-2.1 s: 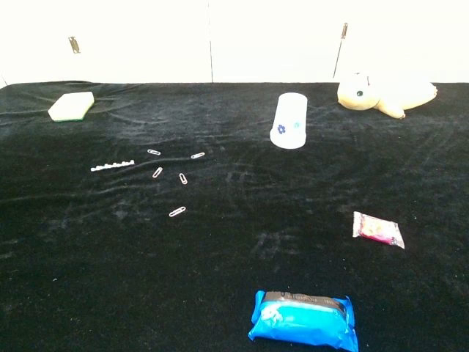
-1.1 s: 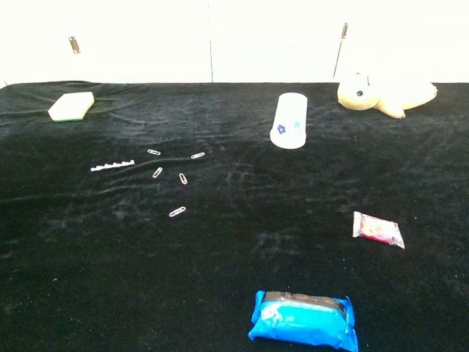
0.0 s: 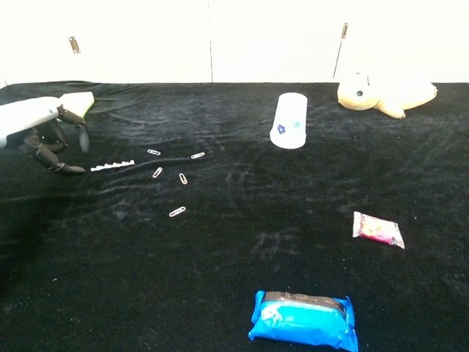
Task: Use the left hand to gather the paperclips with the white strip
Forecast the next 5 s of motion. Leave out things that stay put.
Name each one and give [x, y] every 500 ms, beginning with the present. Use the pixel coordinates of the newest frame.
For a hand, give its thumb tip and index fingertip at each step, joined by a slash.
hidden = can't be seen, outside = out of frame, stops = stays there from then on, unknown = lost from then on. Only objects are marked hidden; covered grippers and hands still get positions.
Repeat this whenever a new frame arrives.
white beaded strip: [113, 166] [113, 166] [113, 166] [113, 166] [111, 166] [105, 160] [104, 144] [131, 157] [154, 181] [166, 199] [165, 195]
paperclip: [177, 212] [177, 212] [177, 212] [177, 212] [177, 212] [177, 212] [177, 212] [177, 212] [177, 212] [177, 212] [175, 201]
left robot hand: [86, 171]/[86, 153] [84, 157]/[84, 144] [99, 167]/[99, 156] [110, 172]/[109, 163] [109, 172]/[108, 164] [101, 164]/[100, 158] [100, 149]/[99, 143] [128, 161]/[126, 156] [150, 185]/[149, 179] [162, 203]/[162, 197] [161, 199]/[161, 193]

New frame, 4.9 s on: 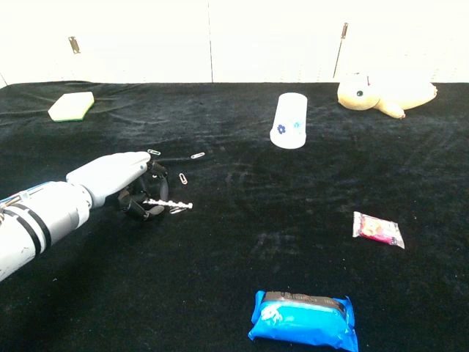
white beaded strip: [168, 203] [155, 162] [144, 163] [147, 169] [155, 171] [166, 178] [166, 177] [158, 173] [149, 153] [131, 148] [140, 150]
paperclip: [178, 210] [165, 168] [153, 167] [157, 174] [165, 176] [177, 183] [177, 182] [169, 175] [160, 155] [140, 150] [148, 152]
paperclip: [158, 172] [158, 172] [158, 172] [161, 169] [170, 171] [181, 178] [181, 177] [172, 171] [163, 151] [144, 147] [151, 148]
paperclip: [183, 178] [183, 178] [183, 178] [183, 178] [183, 178] [183, 178] [180, 177] [173, 172] [164, 153] [144, 148] [152, 150]
left robot hand: [163, 208]/[163, 202] [151, 166]/[150, 160] [140, 166]/[139, 161] [144, 173]/[143, 167] [152, 175]/[151, 169] [163, 182]/[163, 177] [163, 182]/[162, 176] [155, 178]/[155, 172] [147, 158]/[145, 152] [128, 153]/[126, 147] [136, 154]/[134, 148]

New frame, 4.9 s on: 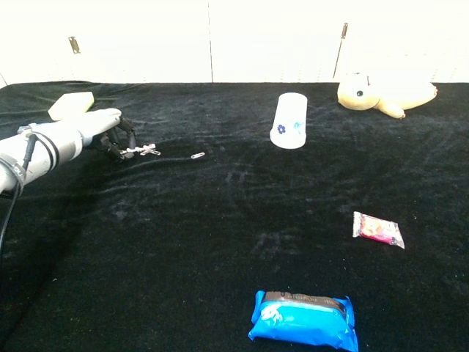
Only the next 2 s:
white beaded strip: [138, 150] [147, 150] [141, 144] [90, 179] [80, 194]
paperclip: [147, 152] [156, 152] [151, 147] [105, 182] [94, 192]
paperclip: [149, 148] [159, 149] [155, 142] [110, 177] [98, 188]
paperclip: [150, 150] [160, 150] [155, 144] [111, 179] [99, 190]
paperclip: [154, 152] [160, 151] [158, 145] [114, 180] [100, 192]
left robot hand: [134, 154]/[132, 148] [144, 155]/[142, 148] [138, 150]/[136, 143] [88, 186]/[88, 177] [73, 197]/[82, 147]

